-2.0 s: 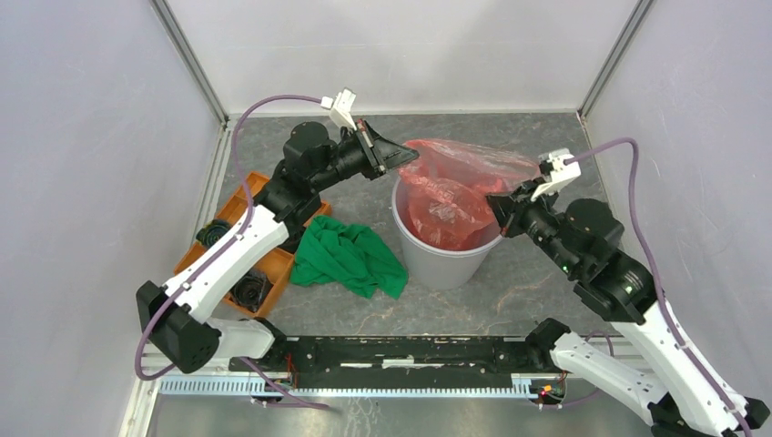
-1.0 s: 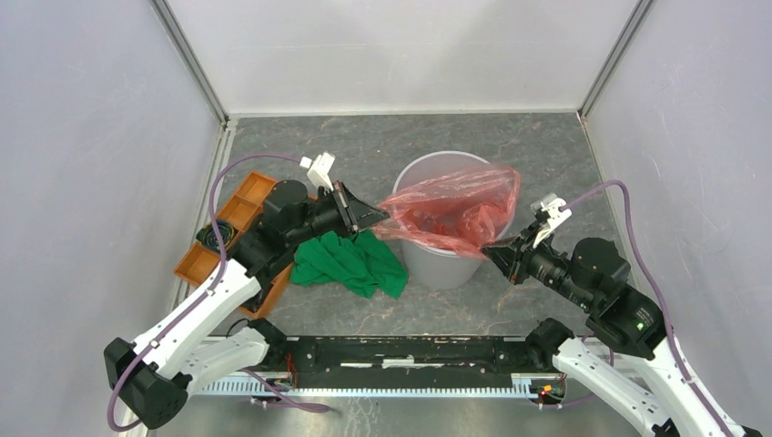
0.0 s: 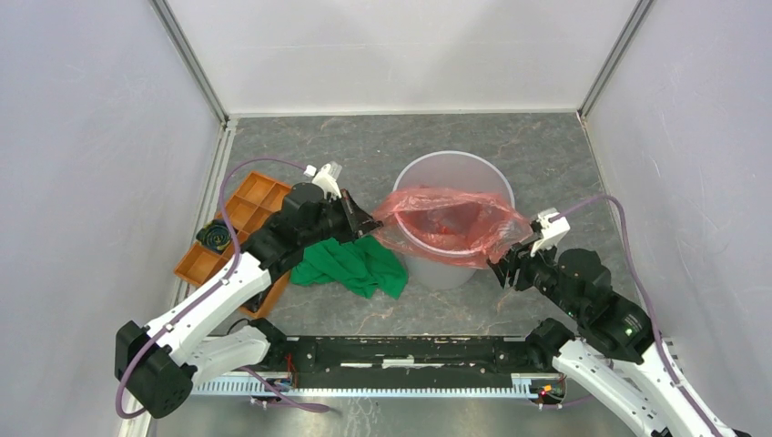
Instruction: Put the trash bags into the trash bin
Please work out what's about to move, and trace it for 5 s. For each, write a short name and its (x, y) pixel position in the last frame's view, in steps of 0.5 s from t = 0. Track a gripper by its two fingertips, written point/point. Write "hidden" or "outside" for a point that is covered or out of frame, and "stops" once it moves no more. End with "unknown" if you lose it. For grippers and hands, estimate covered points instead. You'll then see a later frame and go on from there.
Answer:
red plastic trash bag: (451, 227) (453, 226) (451, 224) (450, 222) (450, 219) (449, 215) (446, 211) stops
robot's left gripper: (381, 223)/(381, 223) (380, 218)/(380, 218) (361, 213)/(381, 212) (392, 159)/(418, 168) (430, 175)/(444, 181) (432, 156)/(432, 156) (418, 146)/(418, 146) (409, 155)/(409, 155) (401, 176)/(401, 176) (373, 171)/(388, 169) (336, 209)/(361, 203)
robot's right gripper: (487, 258)/(504, 251) (489, 233)/(521, 217) (500, 220)/(539, 215) (505, 207)/(528, 203) (518, 194)/(518, 194) (524, 183)/(524, 183) (526, 175)/(526, 175) (522, 179)/(522, 179) (514, 198)/(519, 197) (514, 211)/(546, 208) (495, 233)/(529, 220)

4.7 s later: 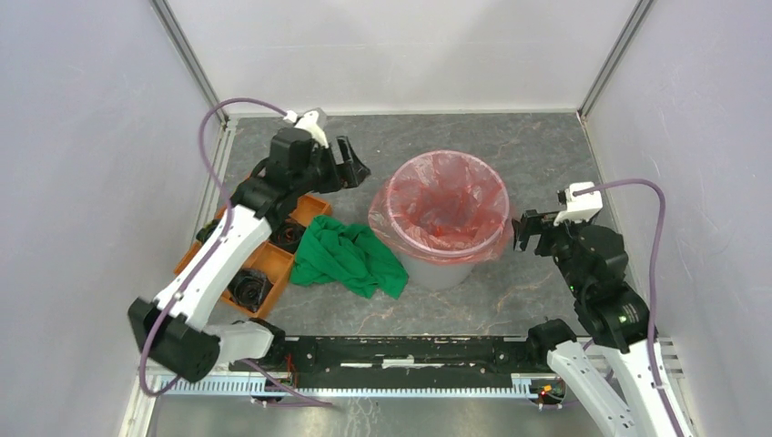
robot's left gripper: (341, 176)/(368, 172) (356, 230)/(374, 221) (372, 223)/(380, 217) (383, 234)/(385, 232) (384, 241)/(385, 241) (378, 246)/(382, 243) (356, 245)/(378, 238) (360, 242)/(383, 235) (368, 238)/(390, 232) (367, 239)/(390, 233) (364, 233)/(388, 227)
robot's right gripper: (513, 218)/(553, 213) (483, 244)/(512, 228) (470, 265)/(493, 242) (469, 259)/(477, 252) (477, 266)/(496, 256) (485, 206)/(517, 186) (423, 205)/(447, 188) (421, 234)/(431, 225) (436, 217)/(447, 211) (408, 242)/(431, 223) (437, 236)/(465, 215)

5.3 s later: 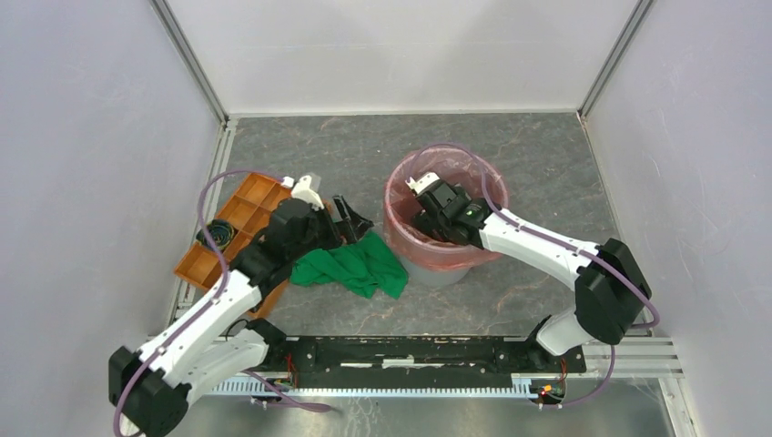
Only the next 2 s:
red plastic trash bag: (445, 208) (502, 206) (568, 216) (583, 223) (587, 228)
grey trash bin: (444, 215) (500, 215) (562, 225) (577, 230) (581, 232)
robot's left gripper: (344, 228)/(370, 222) (331, 209)/(358, 206) (342, 212)/(368, 212) (347, 216)/(372, 218) (350, 216)/(376, 218)
robot's right gripper: (441, 237)/(469, 217) (492, 244)/(523, 229) (551, 257)/(589, 259) (564, 253)/(604, 259) (564, 218)/(608, 226)

